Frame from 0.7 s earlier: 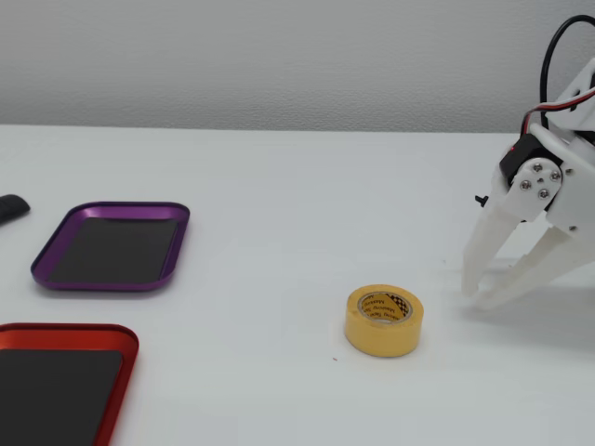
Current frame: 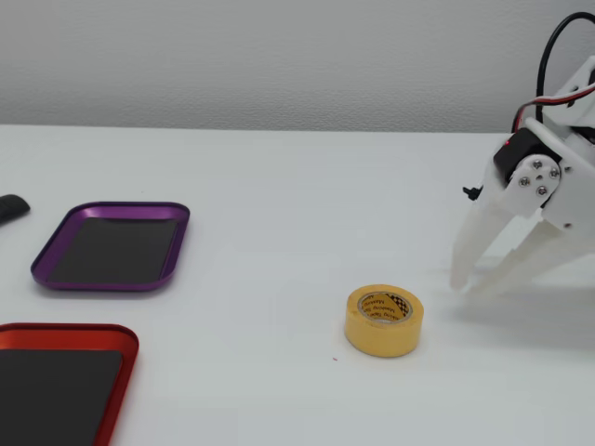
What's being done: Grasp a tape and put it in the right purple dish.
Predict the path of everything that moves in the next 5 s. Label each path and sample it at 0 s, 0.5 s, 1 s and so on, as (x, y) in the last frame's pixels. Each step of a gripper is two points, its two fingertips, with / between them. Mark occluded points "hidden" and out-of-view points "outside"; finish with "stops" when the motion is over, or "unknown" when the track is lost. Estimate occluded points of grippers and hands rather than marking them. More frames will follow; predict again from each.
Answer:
yellow tape roll: (384, 321) (384, 321) (384, 321) (384, 321) (382, 317) (373, 301) (277, 67) (198, 148) (140, 161) (116, 207) (97, 238)
white robot gripper: (456, 287)/(467, 298) (416, 251)/(448, 271) (400, 268)/(440, 285) (389, 298)/(435, 308) (381, 319)/(428, 325) (386, 303)/(409, 314) (287, 82)/(287, 113) (211, 156)/(221, 181) (156, 165)/(170, 186) (160, 188)/(182, 201) (175, 191)/(205, 206)

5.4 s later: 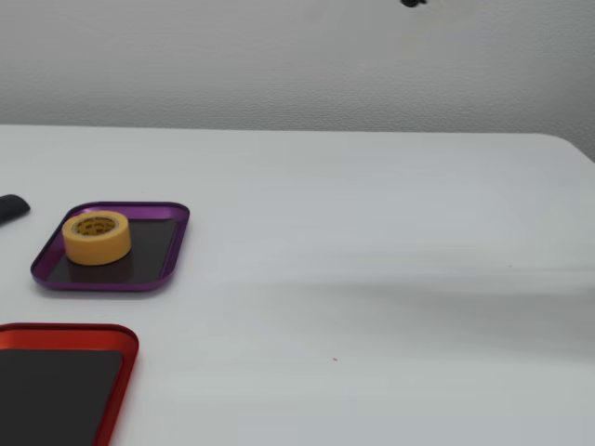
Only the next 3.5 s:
white robot gripper: outside (389, 162)/(437, 207) (422, 254)/(451, 285) (466, 292)/(476, 302) stops

